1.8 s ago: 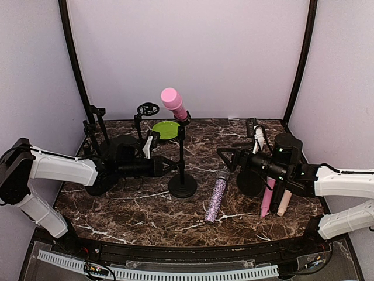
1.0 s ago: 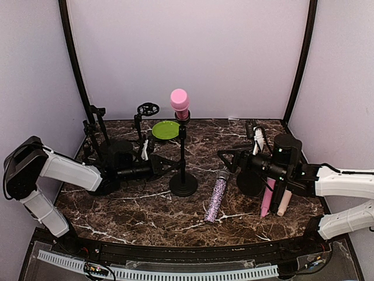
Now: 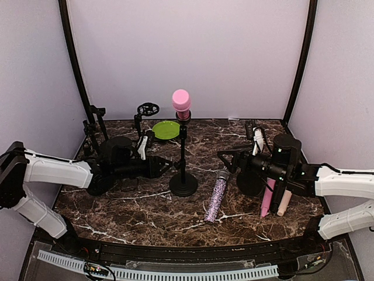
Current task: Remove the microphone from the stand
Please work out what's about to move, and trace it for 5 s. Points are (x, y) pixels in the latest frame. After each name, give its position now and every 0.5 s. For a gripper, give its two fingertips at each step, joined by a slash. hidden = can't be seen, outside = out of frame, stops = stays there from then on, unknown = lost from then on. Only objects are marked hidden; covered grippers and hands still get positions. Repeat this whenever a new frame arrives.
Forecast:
large pink microphone: (182, 104) (182, 104) (182, 104) (182, 104) (181, 104) (177, 105) (174, 107) (177, 117) (179, 128) (180, 142) (181, 157)
robot's left gripper: (165, 163)/(172, 164) (165, 161)/(177, 170) (169, 157)/(179, 170) (173, 159)/(182, 171) (174, 160)/(180, 168) (175, 163)/(180, 168) (174, 165)/(179, 168) (173, 167)/(180, 171) (164, 150)/(175, 160) (168, 155)/(177, 169) (167, 157)/(176, 171)
robot's right gripper: (218, 153)/(233, 149) (218, 153)/(233, 148) (219, 153)/(233, 148) (218, 152)/(233, 148) (218, 152)/(233, 148) (218, 152)/(233, 148) (218, 153)/(232, 148) (219, 152)/(233, 147) (220, 149)/(235, 145) (219, 149)/(234, 145) (205, 149)/(217, 141)

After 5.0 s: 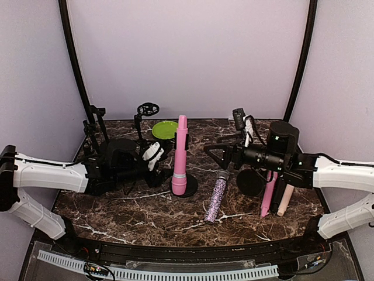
robot's left gripper: (167, 157)/(176, 171) (166, 158)/(175, 171) (162, 160)/(171, 173) (167, 162)/(175, 178) (173, 160)/(180, 173) (175, 160)/(179, 167) (174, 157)/(183, 171) (175, 160)/(182, 172) (178, 163)/(181, 167) stops
robot's right gripper: (205, 149)/(217, 141) (178, 131)/(193, 124) (174, 120)/(181, 120) (178, 115)/(182, 116) (178, 114)/(181, 116) (178, 114)/(181, 116) (178, 114)/(182, 116) (178, 116)/(181, 118) (179, 116)/(182, 117) (180, 116)/(183, 118) (179, 117)/(185, 120)

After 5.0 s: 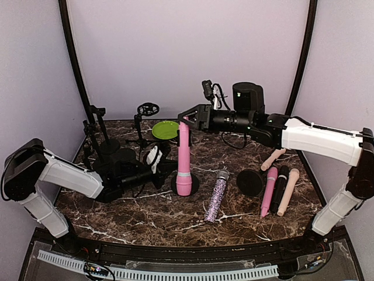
large pink microphone: (184, 157) (185, 157) (184, 156) (181, 156) (180, 155) (181, 155) (180, 154) (179, 154) (179, 153) (180, 156) (183, 166)
robot's left gripper: (176, 163)/(178, 165) (177, 163)/(178, 165) (177, 163)/(178, 165) (177, 163)/(178, 165) (178, 163)/(179, 164) (179, 162)/(180, 164) (180, 162)/(181, 164) (180, 162)/(181, 164) (181, 162)/(182, 164) (181, 162)/(182, 164) (168, 157)/(177, 166)
robot's right gripper: (179, 117)/(185, 120) (202, 126)/(216, 113) (200, 169)/(216, 146) (189, 173)/(209, 150) (184, 165)/(207, 145) (187, 159)/(212, 141) (195, 173)/(215, 151) (181, 181)/(199, 158) (170, 175)/(191, 151) (166, 171)/(188, 145) (194, 140)/(220, 122)

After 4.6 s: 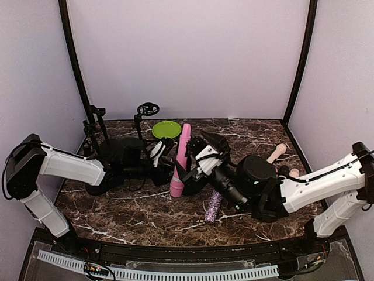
large pink microphone: (181, 162) (184, 168) (186, 174) (190, 174) (194, 173) (199, 167) (205, 159) (206, 160) (203, 168) stops
robot's left gripper: (177, 167)/(182, 172) (163, 158)/(172, 167) (173, 183)/(181, 191) (187, 182)/(194, 189) (195, 185)/(197, 191) (199, 176)/(199, 183) (202, 164)/(202, 172) (201, 154)/(203, 163) (184, 142)/(189, 151) (184, 135)/(195, 139) (187, 138)/(197, 140)
robot's right gripper: (172, 158)/(199, 133) (194, 144)/(219, 128) (196, 155)/(216, 146) (193, 159)/(213, 150) (198, 161)/(217, 152) (215, 154)/(235, 147) (212, 181)/(230, 167) (209, 173)/(228, 157) (203, 172)/(223, 159) (198, 186)/(217, 174) (196, 189)/(215, 176)

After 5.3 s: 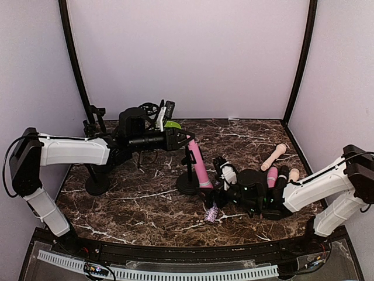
large pink microphone: (200, 169) (203, 169) (205, 164) (205, 160) (206, 159) (206, 156) (207, 152) (209, 149) (211, 144) (213, 142) (213, 141)
robot's left gripper: (188, 136)/(193, 136) (189, 137)/(191, 137) (183, 137)/(184, 135) (181, 136)/(183, 134) (182, 136)/(183, 134) (180, 136)/(182, 133) (178, 135)/(180, 132) (175, 139)/(180, 135) (175, 130)/(183, 140) (207, 136)/(212, 154) (211, 137)/(213, 151)
robot's right gripper: (196, 189)/(215, 177) (201, 179)/(220, 168) (216, 169)/(230, 166) (218, 168)/(230, 169) (212, 170)/(222, 172) (214, 166)/(221, 168) (216, 159)/(223, 160) (218, 151)/(225, 151) (216, 142)/(224, 142) (214, 140)/(222, 140) (213, 138)/(222, 138)

